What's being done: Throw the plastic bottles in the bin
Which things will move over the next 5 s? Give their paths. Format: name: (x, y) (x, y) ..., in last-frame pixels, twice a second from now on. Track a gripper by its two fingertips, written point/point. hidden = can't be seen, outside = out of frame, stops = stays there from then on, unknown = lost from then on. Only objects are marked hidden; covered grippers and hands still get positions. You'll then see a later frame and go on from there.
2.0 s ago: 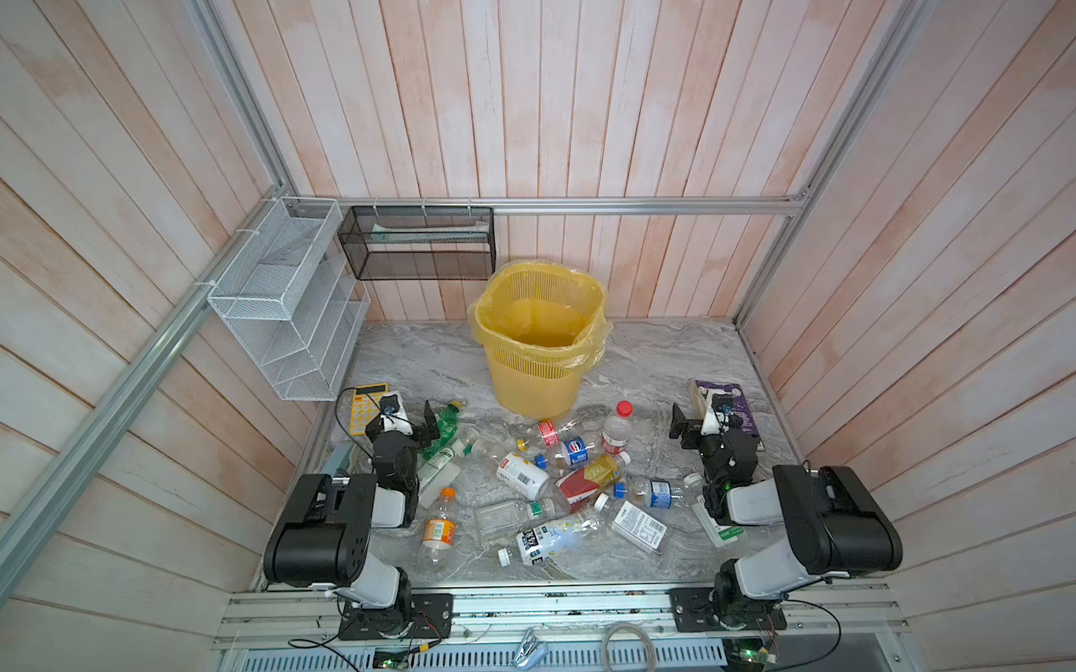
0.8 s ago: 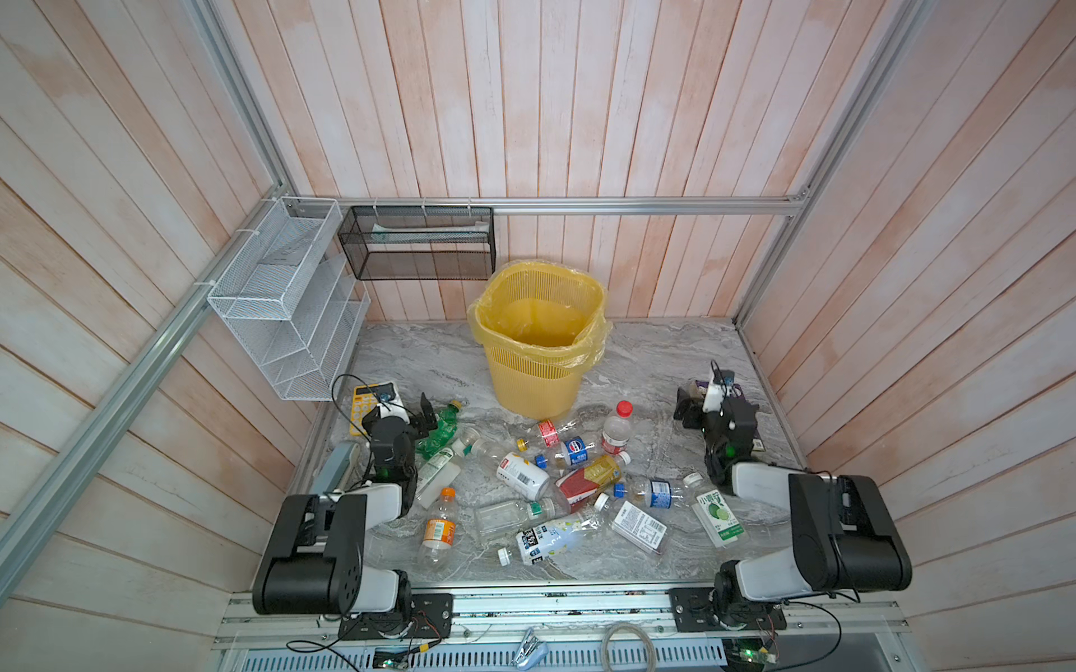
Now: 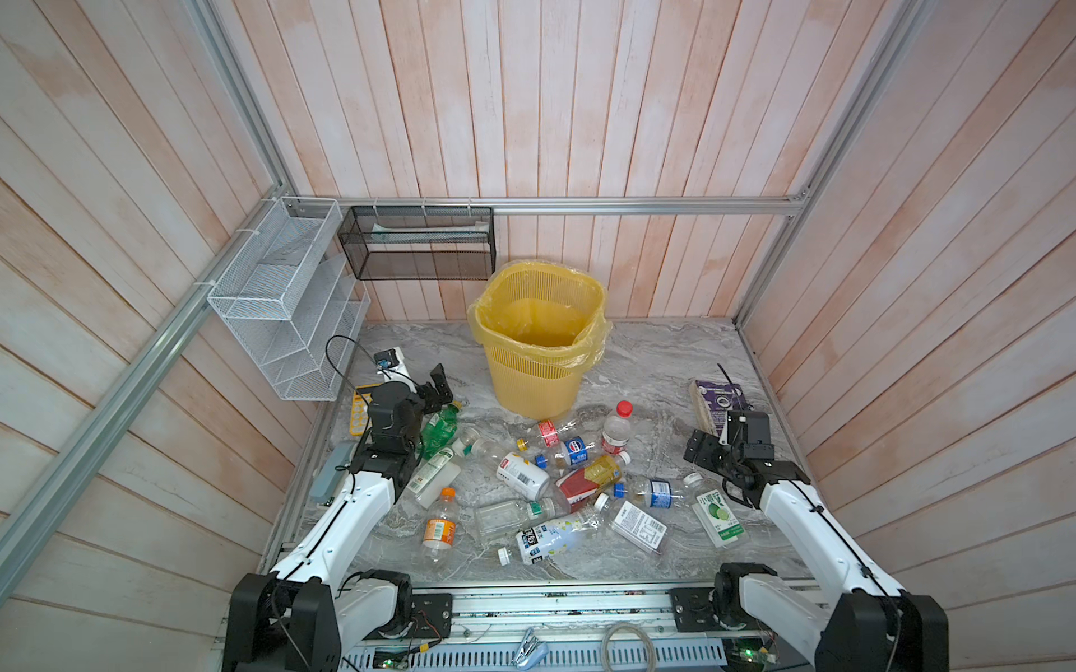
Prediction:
clear bottle with lime label: (715, 512) (715, 512) (711, 512) (696, 507) (692, 507) (691, 509) (694, 502) (743, 405) (620, 276) hidden hidden
left gripper: (403, 373)/(441, 363) (417, 378)/(449, 366) (422, 381)/(454, 370) (424, 382)/(456, 370) (426, 384)/(456, 373) (427, 386)/(457, 376) (429, 391)/(457, 381) (412, 383)/(446, 373) (406, 386)/(440, 377) (404, 392)/(436, 381) (419, 400)/(447, 388)
right gripper: (688, 440)/(713, 433) (691, 457)/(716, 445) (706, 489)/(733, 477) (691, 471)/(719, 459) (685, 476)/(714, 469) (676, 494)/(704, 499) (679, 489)/(704, 506) (725, 408)/(746, 418) (603, 275)/(629, 281) (601, 253)/(628, 256) (631, 322)/(656, 326)

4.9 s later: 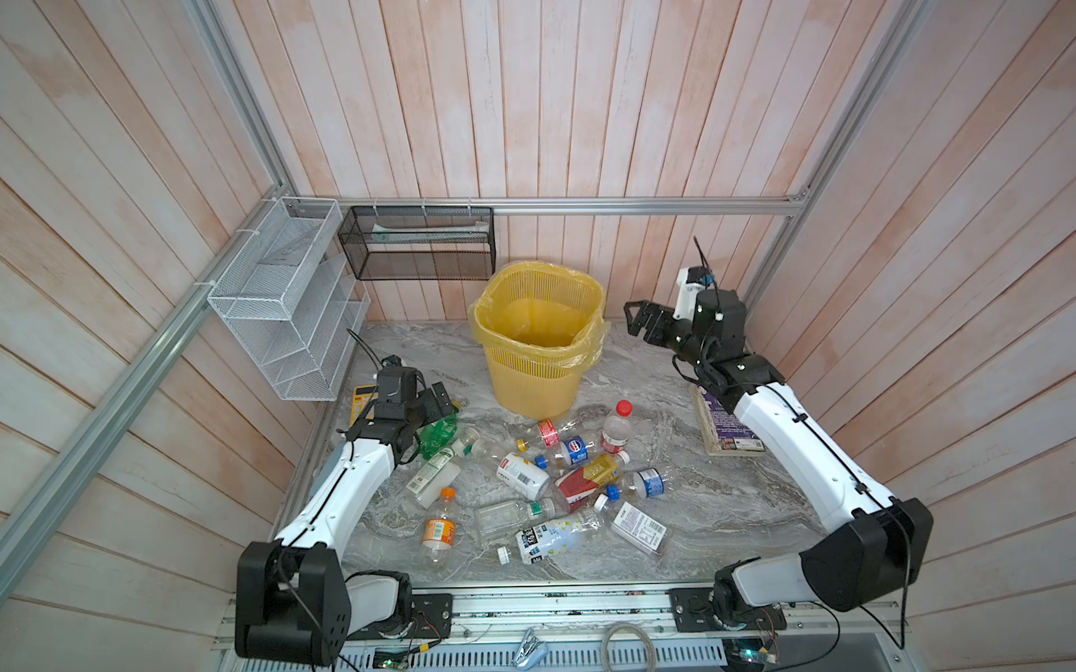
green bottle with yellow cap: (437, 430) (438, 433) (435, 429) (429, 419) (411, 362) (387, 257) hidden hidden hidden hidden hidden
clear bottle with red cap: (615, 428) (615, 428) (615, 428) (615, 428) (615, 428) (615, 428) (615, 428) (615, 428) (616, 430) (640, 410) (708, 311)
large bottle with white-blue label: (551, 538) (551, 538) (551, 538) (551, 538) (551, 538) (551, 538) (551, 538) (551, 538) (554, 542) (559, 552) (568, 572)
left gripper: (417, 396)/(444, 383) (427, 412)/(456, 407) (426, 420)/(454, 421) (419, 412)/(442, 415) (399, 358)/(425, 354) (401, 269)/(435, 256) (497, 282)/(526, 274) (427, 330)/(455, 318) (396, 357)/(424, 344) (392, 370)/(419, 356) (390, 379)/(414, 366)
right gripper: (625, 304)/(651, 309) (651, 378)/(672, 377) (658, 383)/(680, 381) (661, 383)/(683, 382) (672, 383)/(694, 384) (691, 384)/(714, 388) (679, 384)/(701, 391) (628, 396)/(644, 407) (611, 407)/(625, 417) (644, 393)/(660, 403) (719, 299)/(740, 314)

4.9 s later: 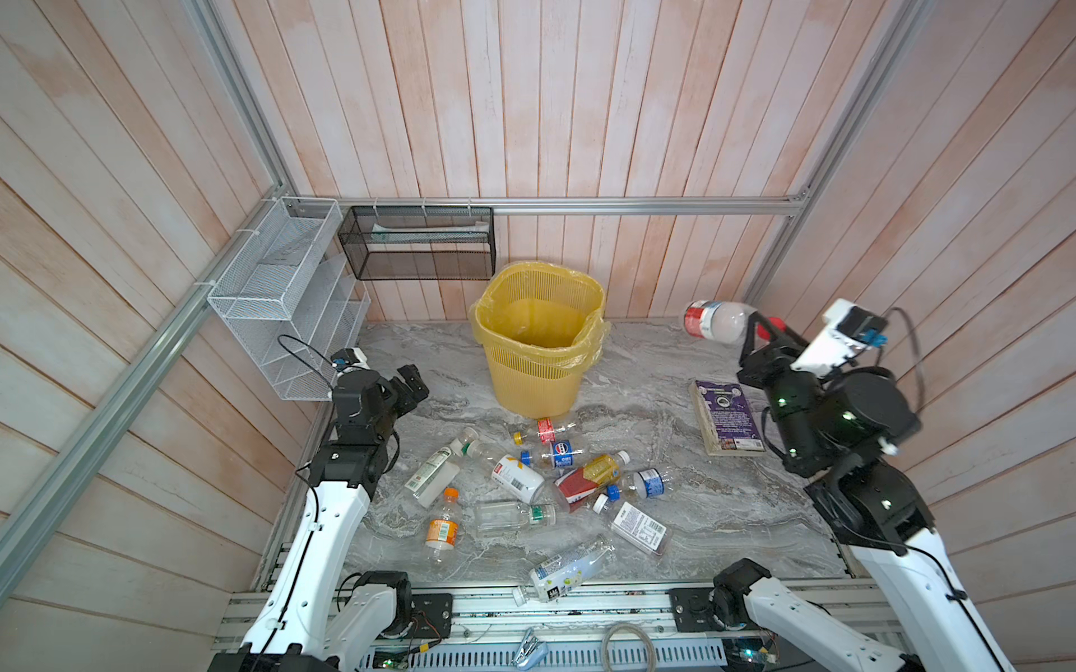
clear bottle with red cap: (731, 323) (615, 264) hidden hidden hidden hidden hidden hidden hidden hidden hidden
large bottle with white-blue label: (567, 570) (573, 583) (573, 588) (573, 586) (573, 585) (573, 587) (572, 589) (570, 588) (566, 583) (584, 481) (620, 321)
left gripper: (388, 378)/(412, 365) (395, 385)/(420, 371) stops
right gripper: (751, 314)/(773, 329) (588, 239)/(609, 252) (667, 248)/(719, 254) (624, 357)/(661, 363) (580, 459)/(604, 463) (563, 535)/(588, 535) (568, 588)/(594, 580) (570, 606)/(591, 589) (567, 602)/(583, 581) (576, 499)/(601, 480) (598, 338)/(639, 328)

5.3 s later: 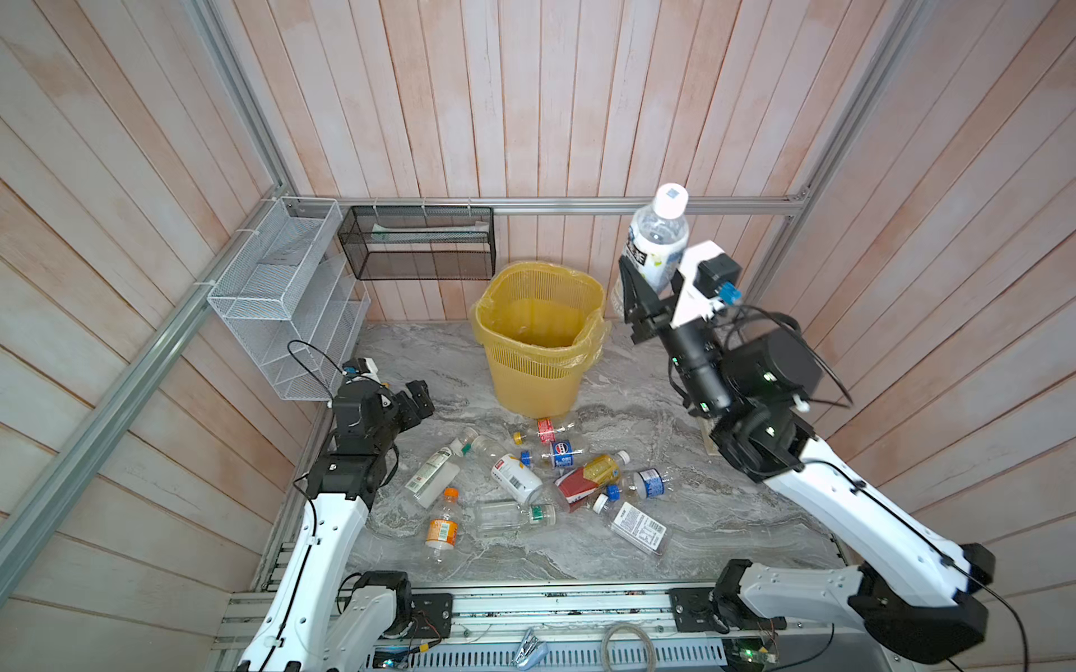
large bottle with white-blue label: (656, 240) (534, 316) (534, 333) (551, 344) stops
clear bottle with green neck band: (439, 470) (439, 470) (439, 470) (439, 470) (439, 470) (438, 471) (437, 472) (435, 472) (432, 467) (421, 406) (375, 278)
left gripper: (395, 391)/(422, 380) (398, 396)/(425, 384) (409, 406)/(435, 394) (442, 433)/(466, 425) (442, 441)/(468, 441) (441, 448)/(468, 455) (439, 454)/(464, 467) (435, 454)/(460, 467) (430, 449)/(453, 460) (414, 395)/(440, 399) (363, 289)/(400, 271)
right gripper: (622, 259)/(669, 265) (546, 280)/(570, 287) (597, 298)/(624, 305) (643, 370)/(667, 377) (652, 375)/(675, 381) (659, 378)/(681, 384) (664, 380)/(686, 385) (664, 384)/(686, 388) (665, 386)/(687, 391) (673, 381)/(695, 386) (679, 382)/(701, 387)

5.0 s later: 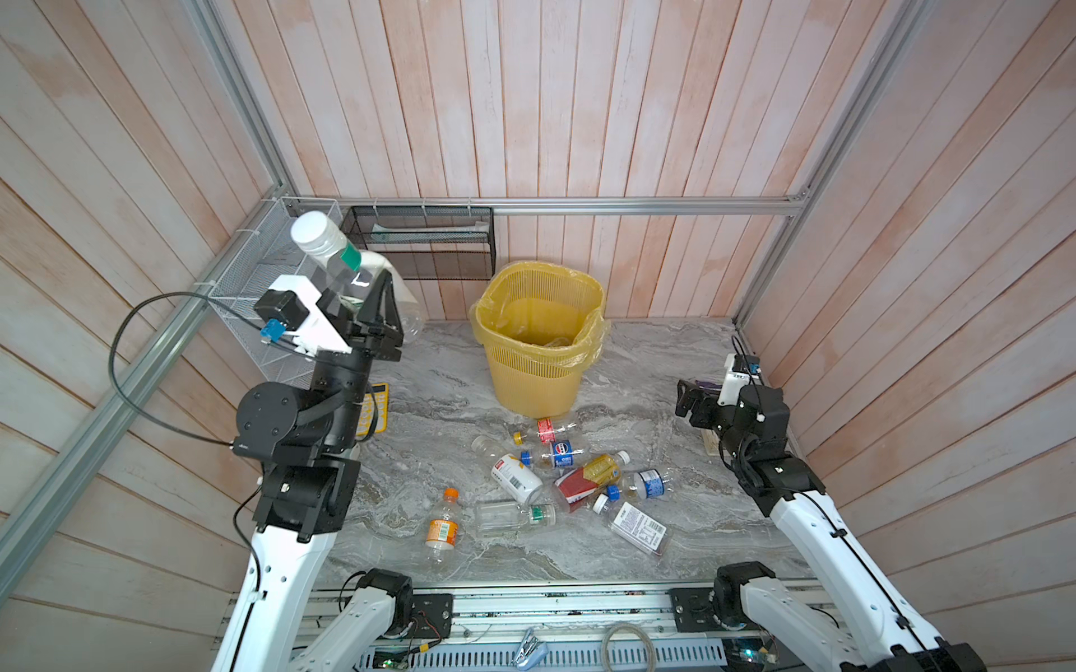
clear bottle with green neck band: (360, 277) (554, 295) (558, 336) stops
square bottle with white label: (635, 526) (635, 526) (635, 526) (635, 526) (635, 526) (634, 527) (623, 539) (619, 544) (634, 508) (649, 388) (609, 250)
left gripper: (348, 289)/(387, 270) (535, 290)/(554, 281) (489, 293)/(511, 279) (475, 347)/(497, 337) (459, 365)/(479, 357) (456, 370)/(477, 360) (456, 373)/(477, 363) (455, 375)/(477, 365) (446, 377)/(468, 366) (429, 382)/(453, 370) (429, 393)/(454, 381)
right gripper: (679, 381)/(701, 386) (679, 384)/(702, 390) (679, 388)/(702, 394) (664, 423)/(686, 423) (637, 456)/(661, 455) (615, 495)/(637, 491) (599, 528)/(625, 516) (596, 541)/(624, 528) (615, 503)/(643, 500) (630, 384)/(664, 394) (587, 247)/(624, 255)

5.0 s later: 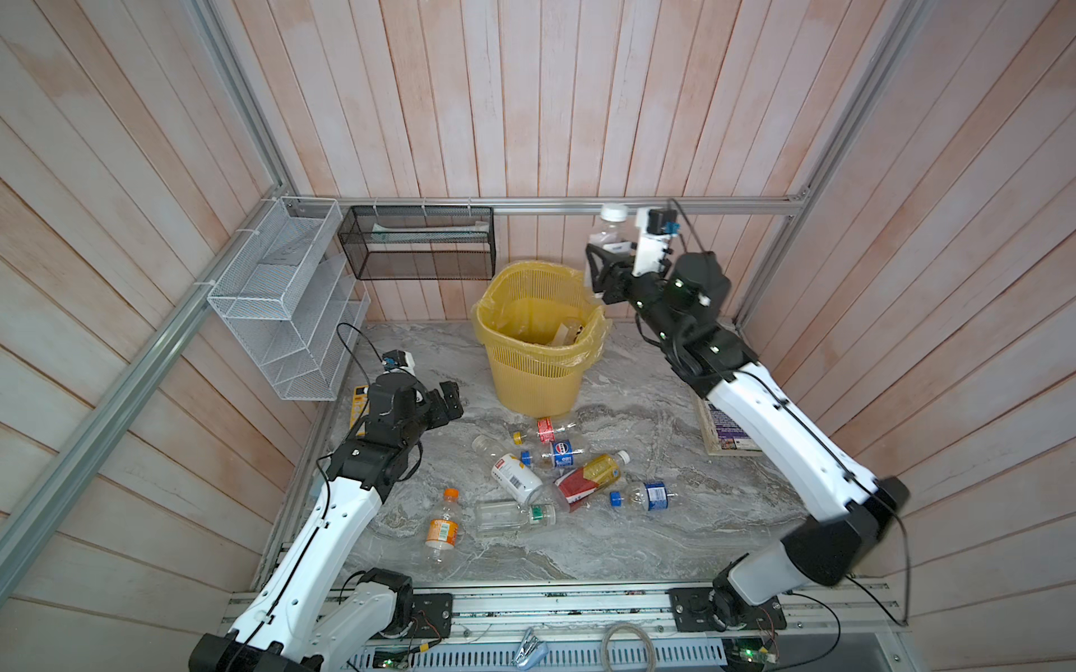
square bottle with white label: (609, 250) (519, 332) hidden hidden hidden hidden hidden hidden hidden hidden hidden
bottle with orange cap and label: (442, 528) (442, 528) (442, 528) hidden hidden hidden (427, 444) (436, 311) (518, 317) (540, 326) (541, 326)
left gripper: (429, 393)/(454, 381) (424, 399)/(449, 388) (442, 434)/(466, 425) (443, 473)/(471, 470) (444, 511)/(475, 516) (435, 484)/(467, 485) (425, 452)/(458, 448) (427, 322)/(465, 303) (499, 309)/(524, 300) (504, 310)/(527, 299) (501, 338)/(523, 329)
right gripper: (587, 247)/(624, 255) (596, 255)/(632, 260) (605, 337)/(630, 340) (620, 351)/(645, 355) (636, 365)/(660, 370) (641, 368)/(664, 373) (645, 369)/(668, 374) (658, 373)/(681, 379) (667, 374)/(690, 381) (668, 397)/(692, 401) (666, 435)/(689, 435)

